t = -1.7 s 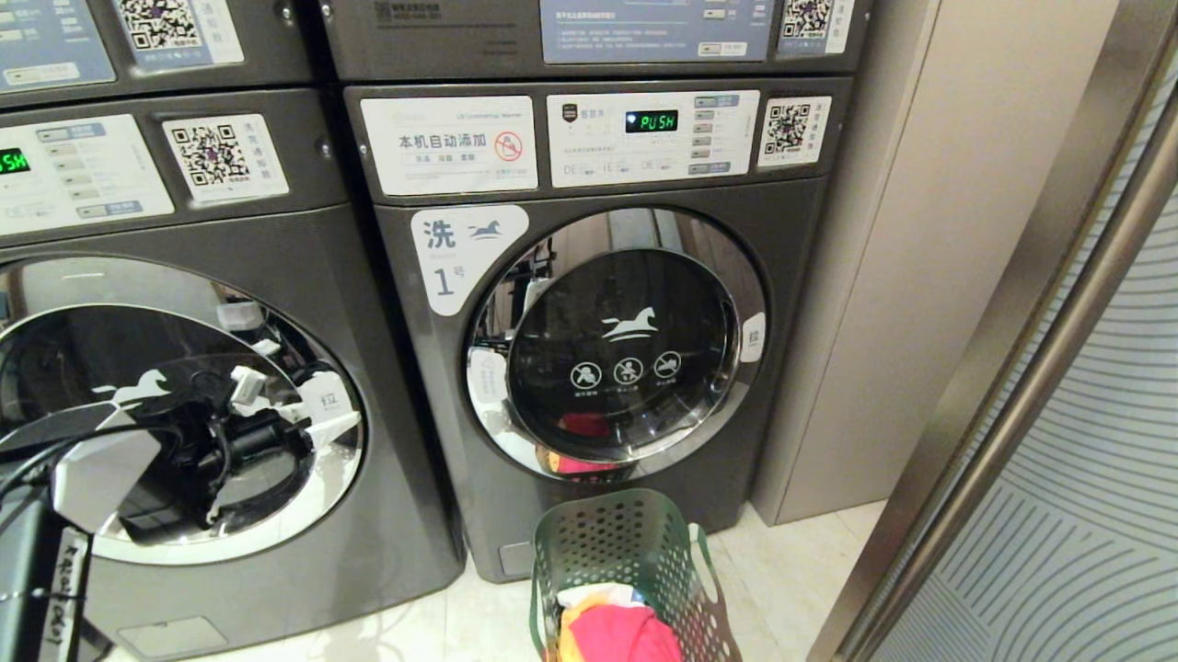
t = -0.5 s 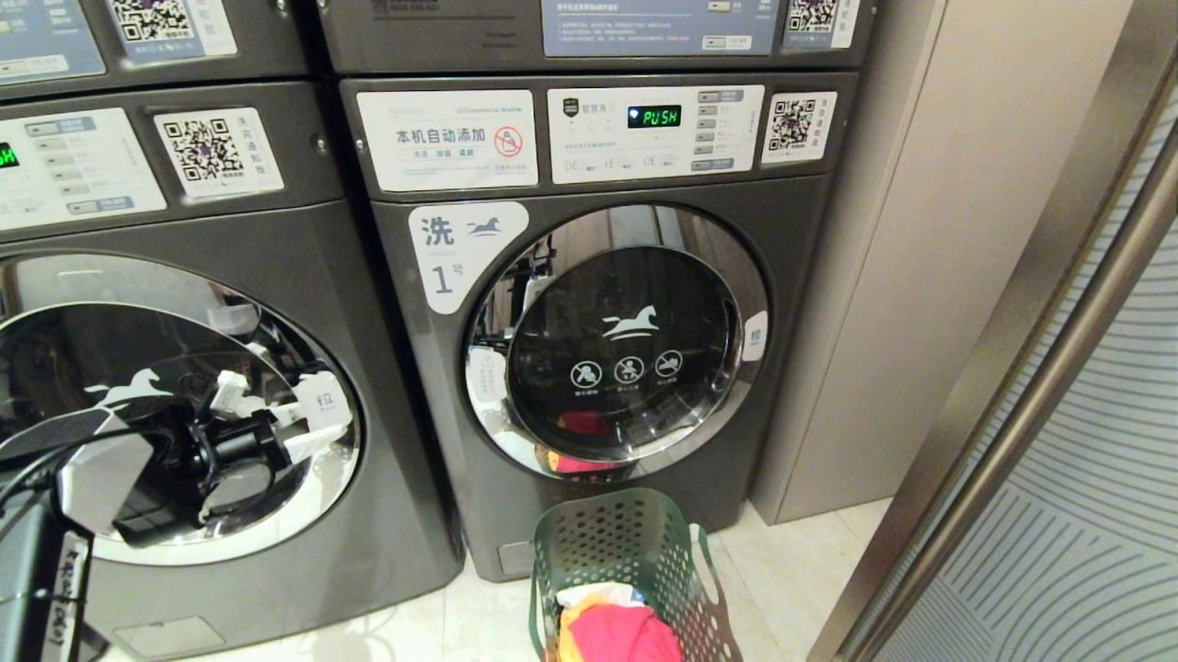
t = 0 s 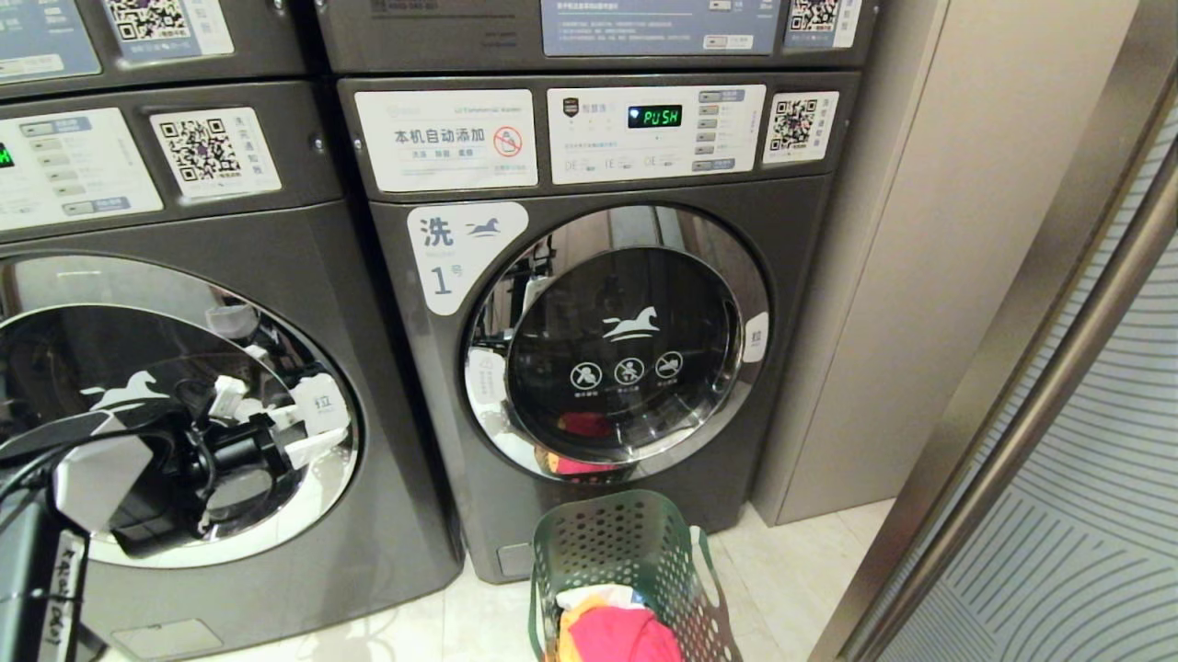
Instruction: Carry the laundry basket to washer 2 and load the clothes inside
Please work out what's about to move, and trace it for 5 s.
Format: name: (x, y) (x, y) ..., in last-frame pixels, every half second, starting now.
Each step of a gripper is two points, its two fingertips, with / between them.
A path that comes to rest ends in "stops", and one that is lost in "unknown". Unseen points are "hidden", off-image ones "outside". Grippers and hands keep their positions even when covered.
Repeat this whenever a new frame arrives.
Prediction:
round glass washer door with chrome rim: (151, 414) (141, 420) (125, 429) (112, 446) (106, 466) (89, 501) (46, 552) (28, 564) (14, 574) stops
robot's left gripper: (377, 417)/(382, 454) (359, 433)/(354, 475) (322, 444)/(321, 486) (276, 443)/(286, 485) (215, 446)/(233, 485) outside/(40, 484) outside outside outside outside outside/(142, 534)

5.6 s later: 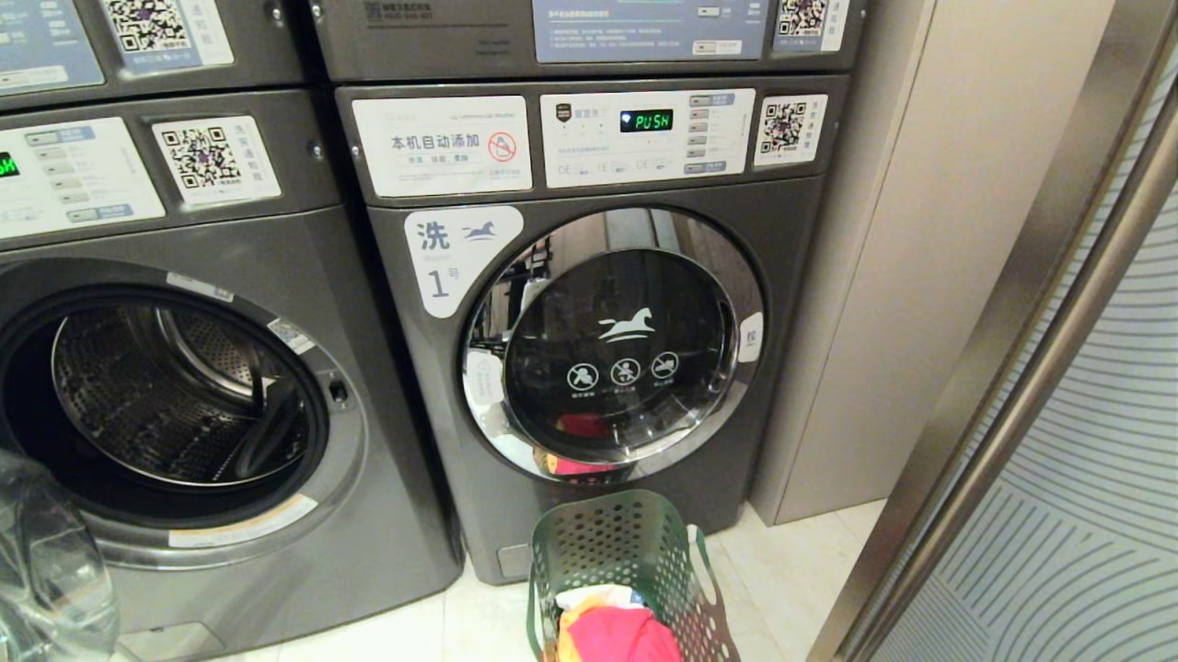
round glass washer door with chrome rim: (26, 570) (31, 565) (34, 561) (36, 561) (28, 567) (16, 577) (5, 594) hidden hidden hidden hidden

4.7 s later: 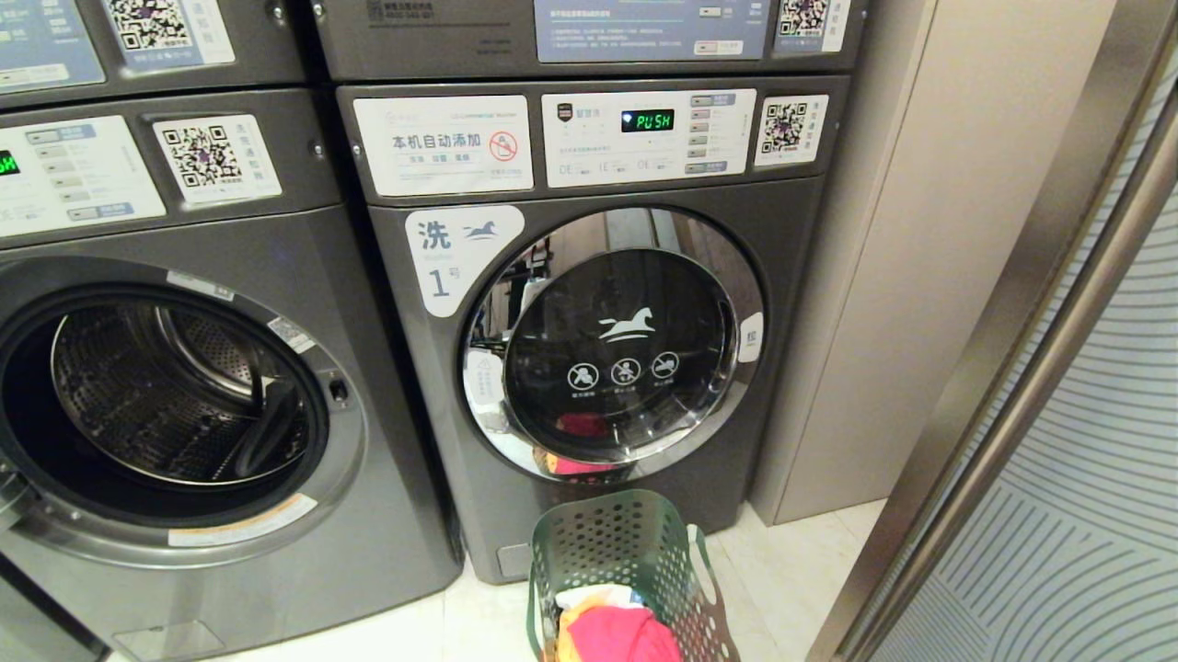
green perforated laundry basket: (628, 601) (628, 601) (628, 601) (628, 601) (628, 601) (628, 601) (628, 601) (628, 601) (635, 602) (652, 603) (707, 609)
red cloth: (624, 640) (624, 640) (624, 640) (624, 640) (624, 640) (624, 640) (624, 640) (624, 640) (630, 640) (645, 640) (690, 644)

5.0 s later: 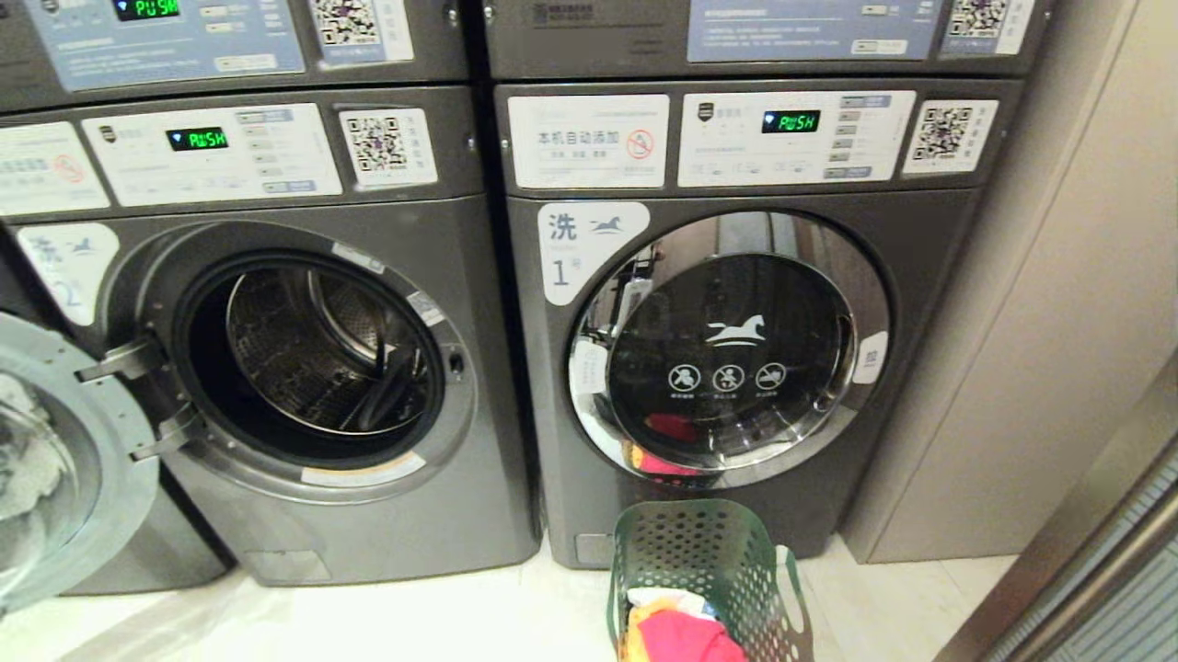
round glass washer door with chrome rim: (9, 463) (23, 438) (42, 440) (82, 442) (121, 445) (156, 448) (182, 452) (201, 467) (206, 506) (209, 542) (171, 542)
green perforated laundry basket: (707, 609) (734, 612) (777, 614) (833, 614) (889, 614) (937, 615) (969, 618) (1004, 624) (1047, 638) (1083, 651) (1044, 653)
red cloth: (690, 644) (711, 645) (747, 645) (800, 646) (854, 647) (899, 648) (927, 649) (946, 649) hidden hidden hidden

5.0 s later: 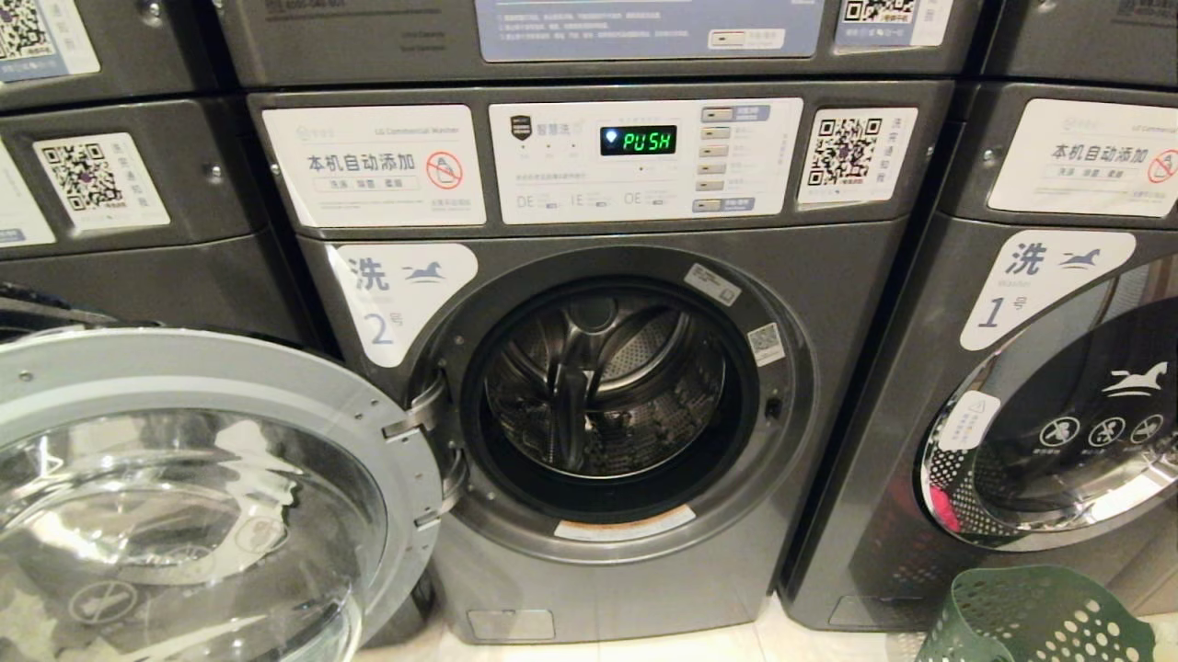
round glass washer door with chrome rim: (171, 542) (132, 537) (118, 537) (95, 535) (73, 534) (63, 542) stops
green perforated laundry basket: (1044, 653) (1013, 653) (1023, 651) (1029, 643) (1035, 635) (1035, 626) stops
robot's right gripper: outside outside outside outside outside outside outside outside outside (1154, 641)/outside (1092, 627)/outside

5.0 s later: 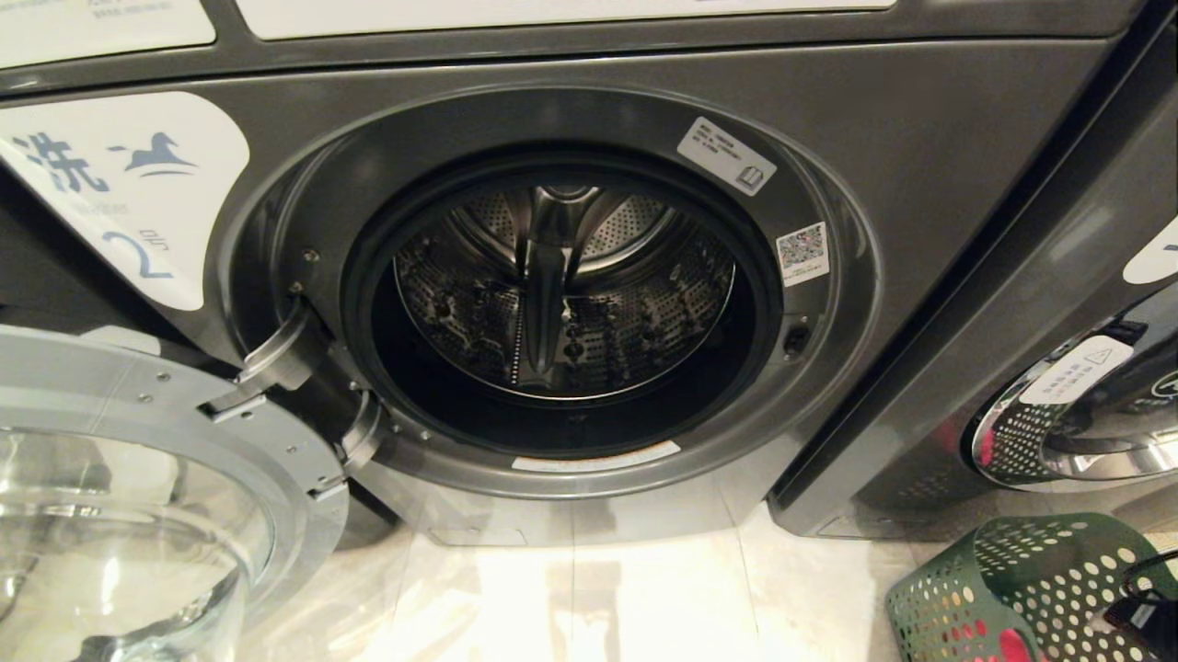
robot's right gripper: (1092, 627)/outside (1046, 643)/outside (984, 639)/outside (953, 608)/outside (931, 599)/(975, 653) (919, 598)/(962, 651) (918, 603)/(966, 658) (917, 626)/outside (925, 628)/outside (943, 643)/outside outside

